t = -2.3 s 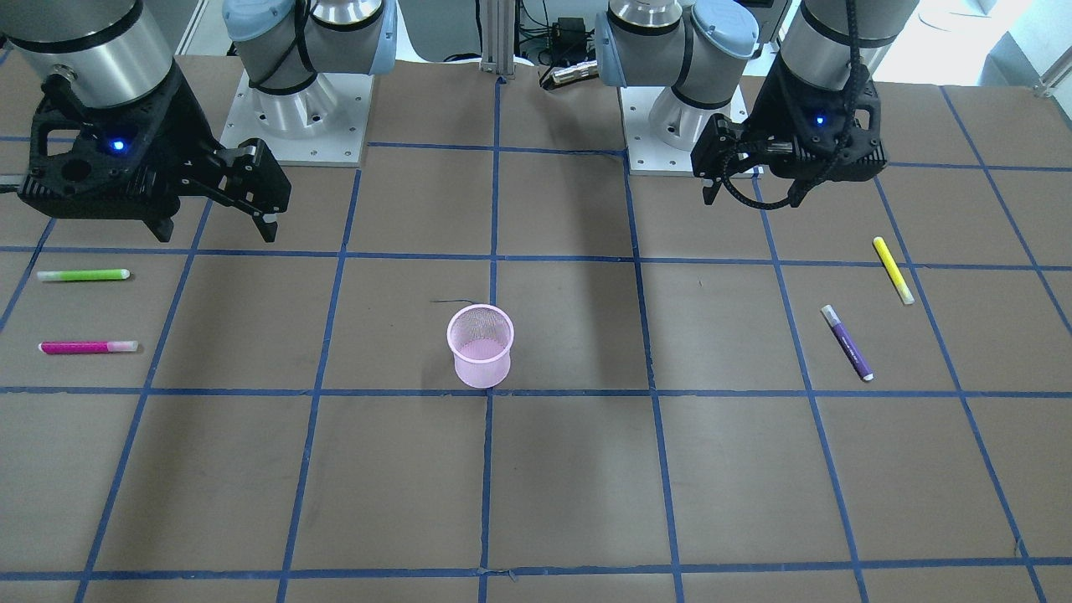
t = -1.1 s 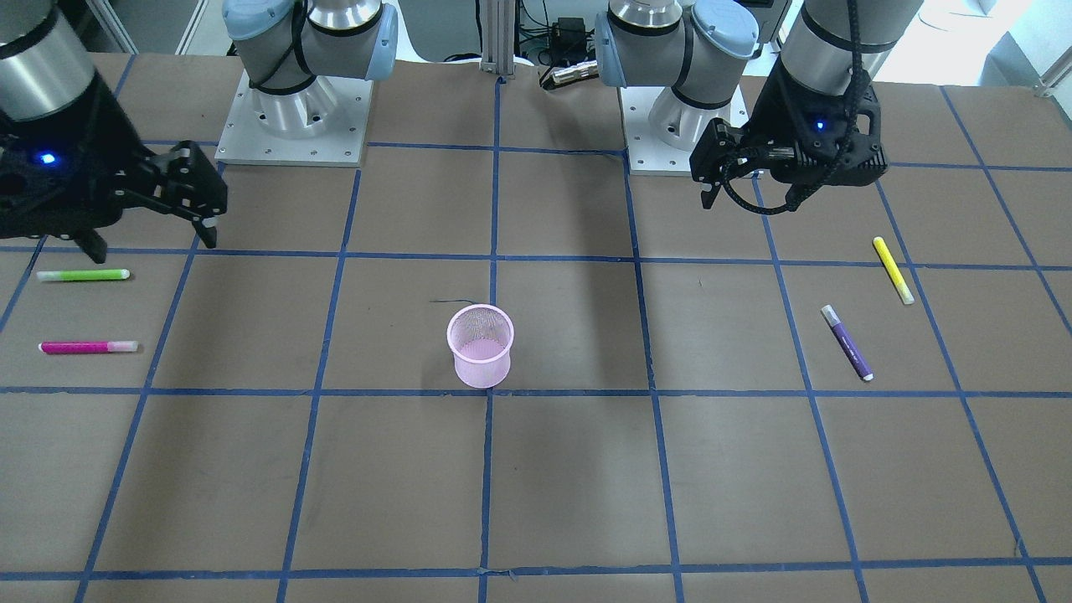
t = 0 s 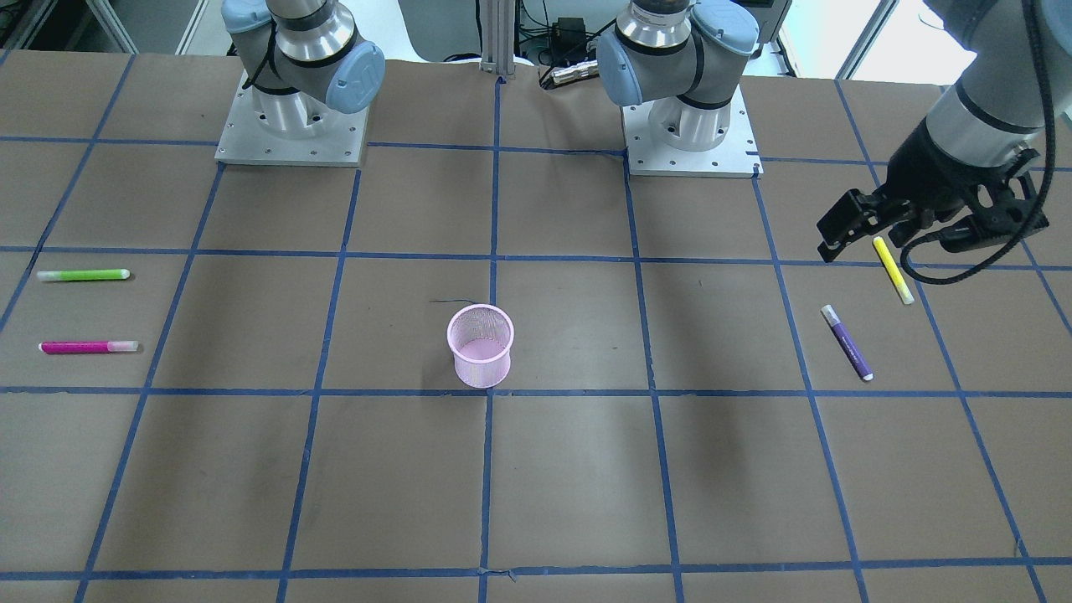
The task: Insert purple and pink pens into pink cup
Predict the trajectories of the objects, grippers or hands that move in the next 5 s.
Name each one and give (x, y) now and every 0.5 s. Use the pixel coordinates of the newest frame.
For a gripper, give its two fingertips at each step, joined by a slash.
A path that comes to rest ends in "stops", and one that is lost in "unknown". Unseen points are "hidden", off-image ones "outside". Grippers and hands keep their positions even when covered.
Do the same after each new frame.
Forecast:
pink pen: (89, 347) (89, 347) (89, 347) (89, 347) (88, 346) (82, 345) (80, 341) (89, 333) (98, 325) (169, 324) (291, 327)
purple pen: (846, 342) (846, 342) (846, 342) (846, 342) (846, 342) (846, 342) (846, 342) (846, 342) (846, 342) (854, 347) (870, 356)
robot's left gripper: (885, 243)/(820, 256) (915, 267)/(854, 281) (929, 295)/(872, 311) (918, 327)/(867, 344) (903, 346)/(855, 362) (893, 356)/(848, 372) (882, 360)/(846, 372) (876, 364)/(845, 374) (867, 367)/(848, 373) (864, 370)/(855, 372) (893, 380)/(884, 383)
robot's right gripper: outside outside (16, 336)/(2, 393) (50, 338)/(37, 385) (60, 336)/(48, 377) (48, 351)/(45, 361) (21, 344)/(17, 353) outside (29, 321)/(23, 333) (149, 310)/(143, 322) (298, 305)/(293, 317)

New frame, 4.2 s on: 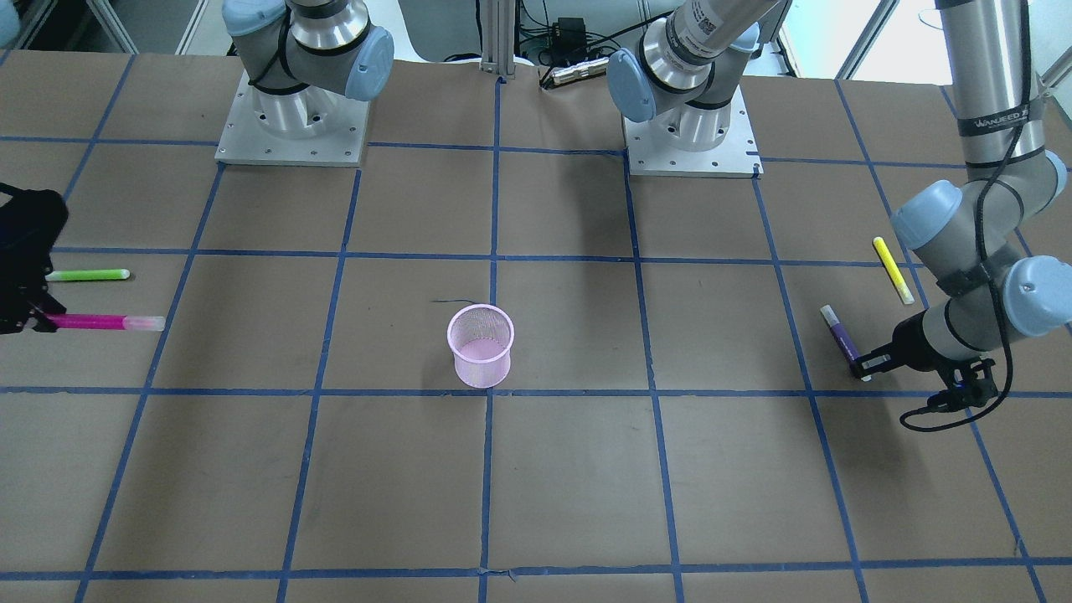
pink pen: (102, 322) (224, 325) (347, 329) (437, 330) (444, 326) (456, 327) (476, 337) stops
purple pen: (846, 342) (861, 351) (877, 360) (888, 367) (889, 368) (889, 368) (888, 368) (825, 380) (759, 388) (663, 369) (568, 349)
robot's left gripper: (862, 369)/(852, 372) (873, 372)/(865, 375) (901, 388)/(892, 391) (912, 396)/(901, 399) (915, 396)/(904, 399) (913, 397)/(902, 400) (911, 398)/(900, 401) (883, 418)/(871, 420) (767, 417)/(753, 420) (621, 395)/(607, 398) (535, 364)/(522, 367)
robot's right gripper: (76, 314)/(70, 327) (218, 307)/(212, 319) (346, 308)/(341, 319) (399, 309)/(396, 319) (408, 303)/(406, 313) (418, 306)/(416, 317) (417, 299)/(410, 329) (338, 299)/(316, 332) (232, 272)/(187, 297) (250, 248)/(184, 254) (291, 244)/(209, 248)

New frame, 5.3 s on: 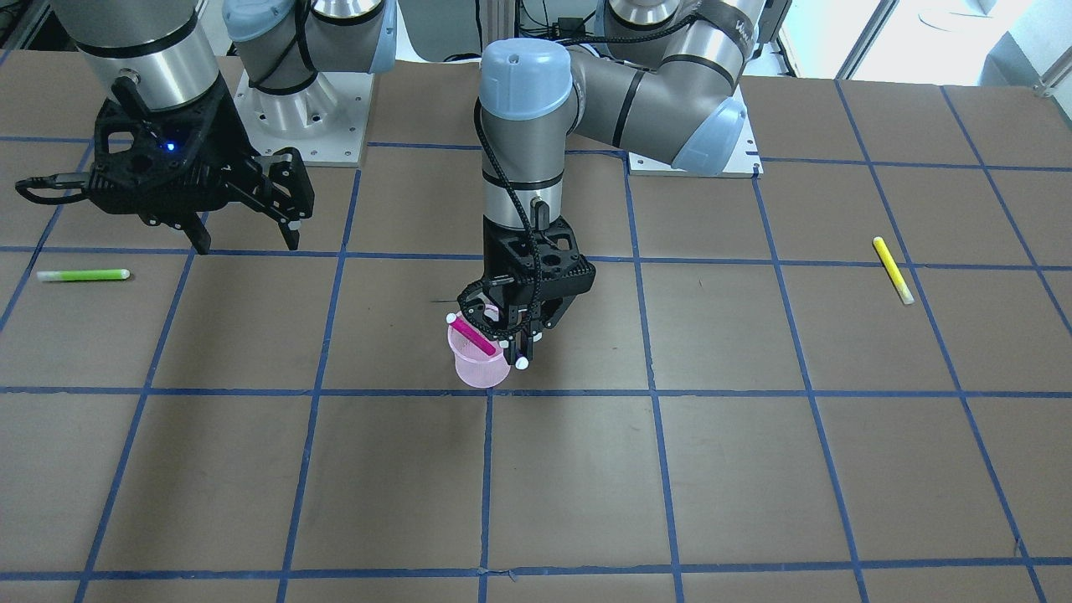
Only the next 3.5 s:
purple pen: (507, 337) (500, 341) (494, 345) stops
robot's left gripper: (523, 358)/(511, 360) (512, 356)/(500, 359) (507, 362)/(495, 365) (523, 353)/(473, 365) (563, 349)/(494, 361) (644, 346)/(569, 349) (745, 300)/(671, 305) (797, 232)/(719, 230)

